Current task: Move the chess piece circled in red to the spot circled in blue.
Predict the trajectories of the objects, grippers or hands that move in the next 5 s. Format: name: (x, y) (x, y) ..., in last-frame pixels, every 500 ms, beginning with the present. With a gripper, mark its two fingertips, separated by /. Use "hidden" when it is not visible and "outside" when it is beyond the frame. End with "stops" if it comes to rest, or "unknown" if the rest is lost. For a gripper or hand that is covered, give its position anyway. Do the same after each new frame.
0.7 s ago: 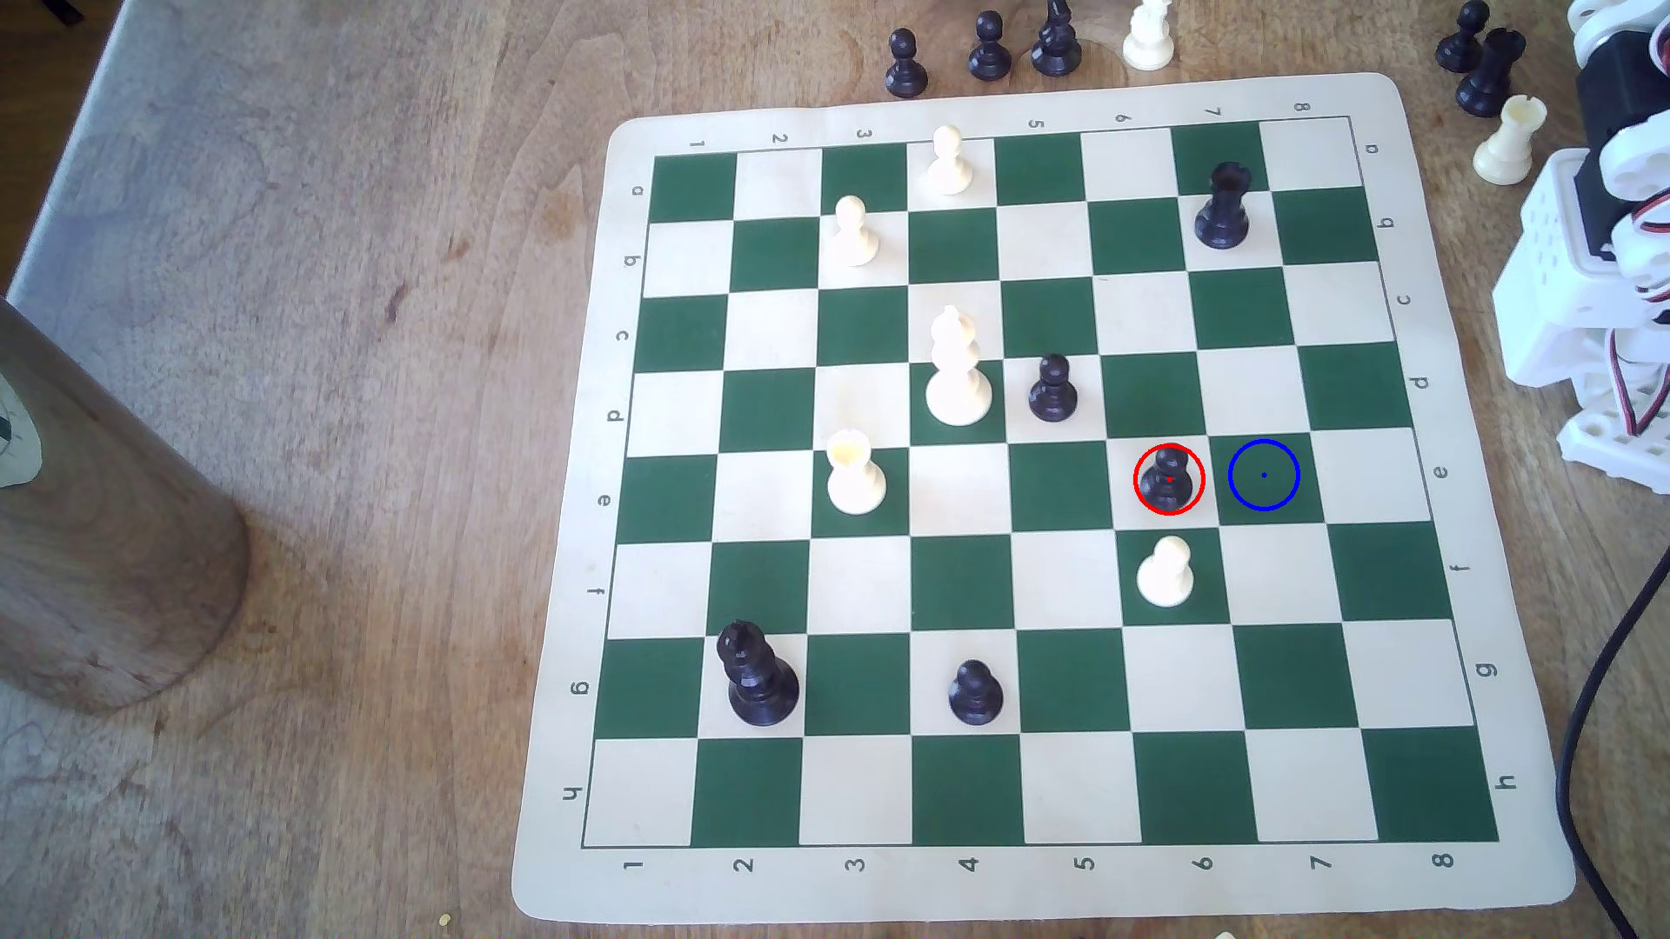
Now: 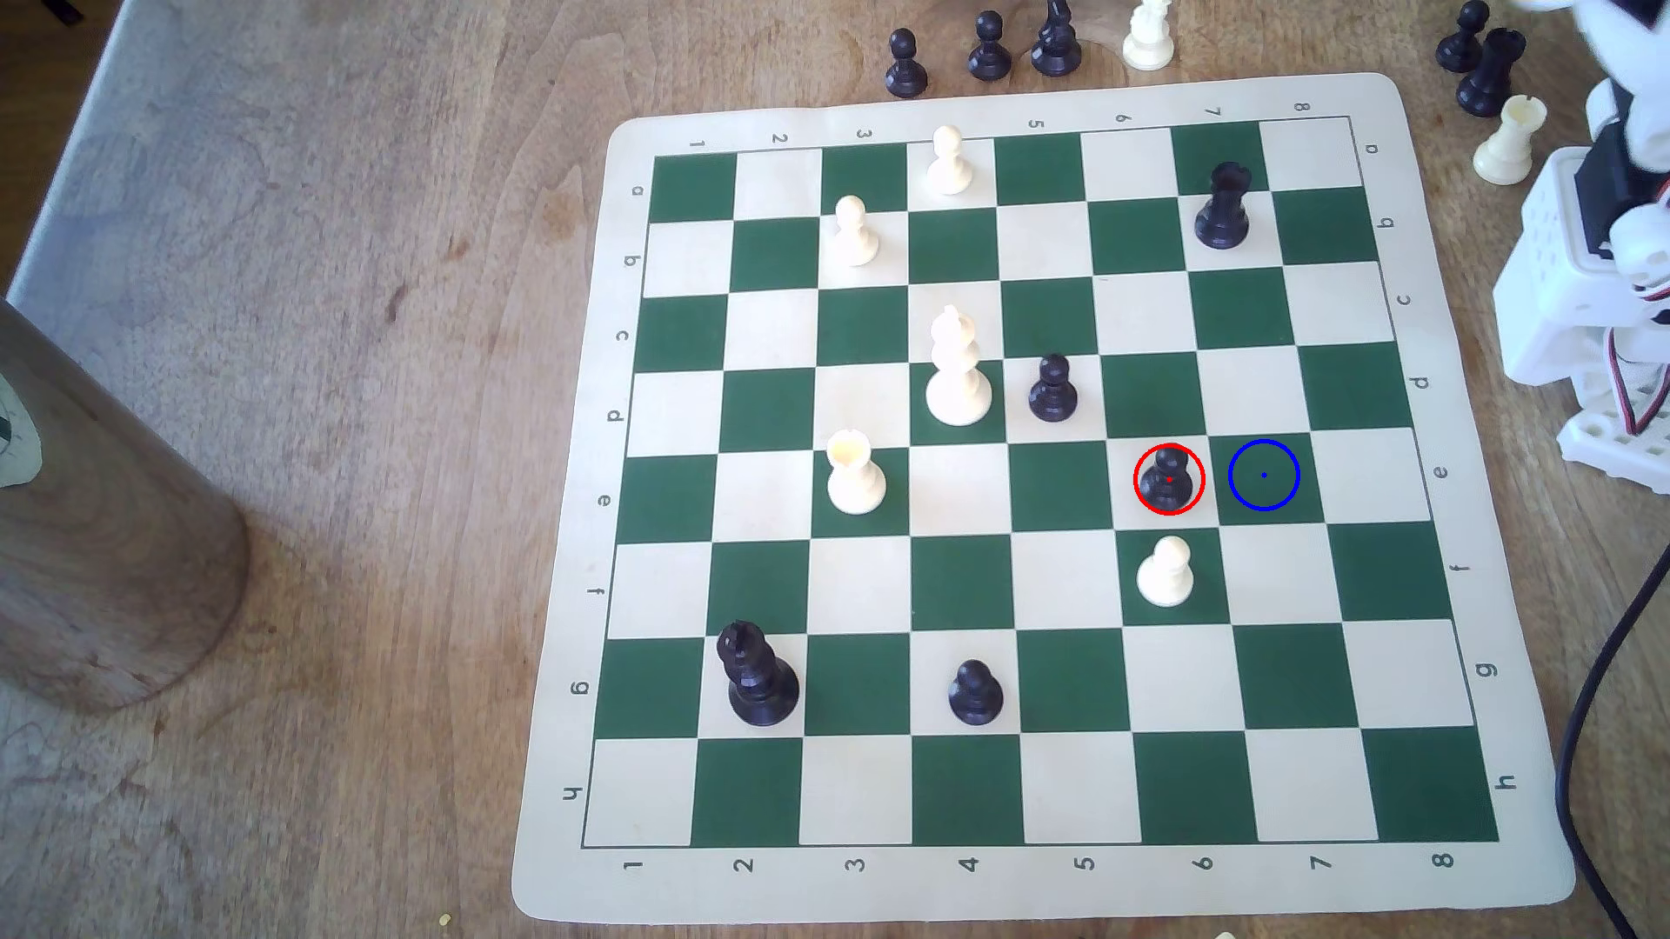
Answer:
black pawn: (1166, 477) (1166, 477) (1166, 477) (1166, 477) (1166, 477) (1166, 477) (1166, 477) (1166, 477) hidden (1169, 477) (1171, 438)
gripper: outside outside (1327, 220)/(1325, 209) (1318, 359)/(1310, 311) (1249, 414)/(1242, 357) (1226, 453)/(1221, 401) (1209, 473)/(1206, 421) (1167, 475)/(1168, 431) (1155, 484)/(1156, 447) (1158, 492)/(1158, 479) (1133, 449)/(1134, 436)

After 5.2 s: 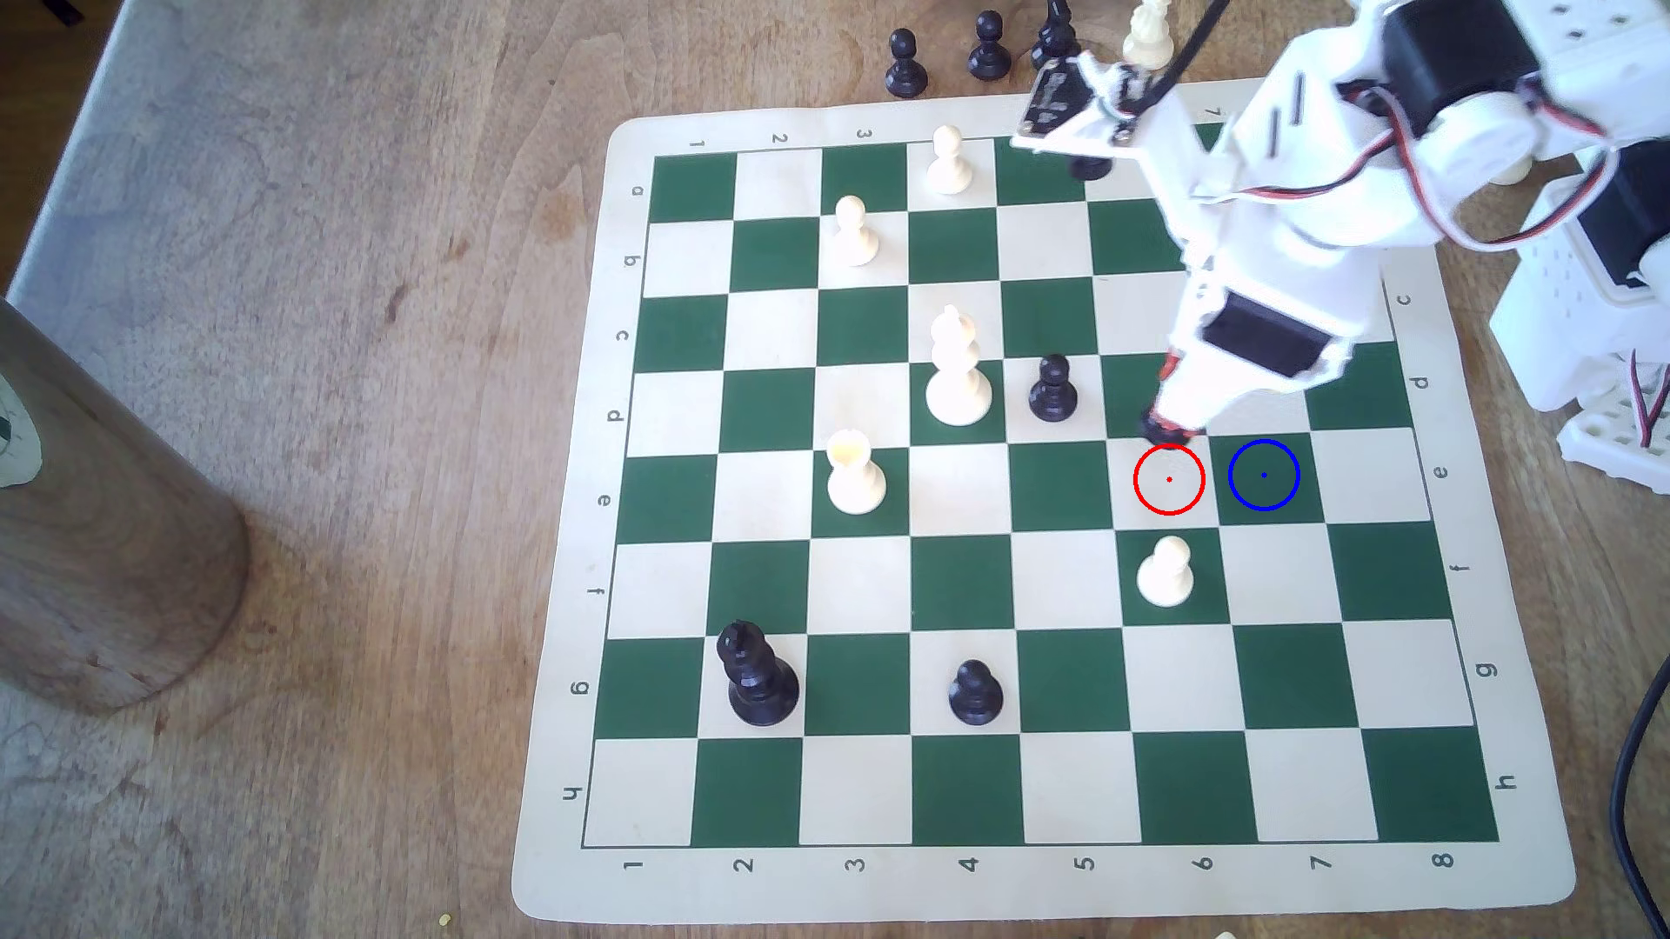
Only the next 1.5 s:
black pawn: (1172, 412) (1279, 425) (1275, 453) (1273, 469)
gripper: (1160, 425)/(1161, 412) (1275, 437)/(1273, 423) (1269, 474)/(1267, 461) (1271, 487)/(1269, 473)

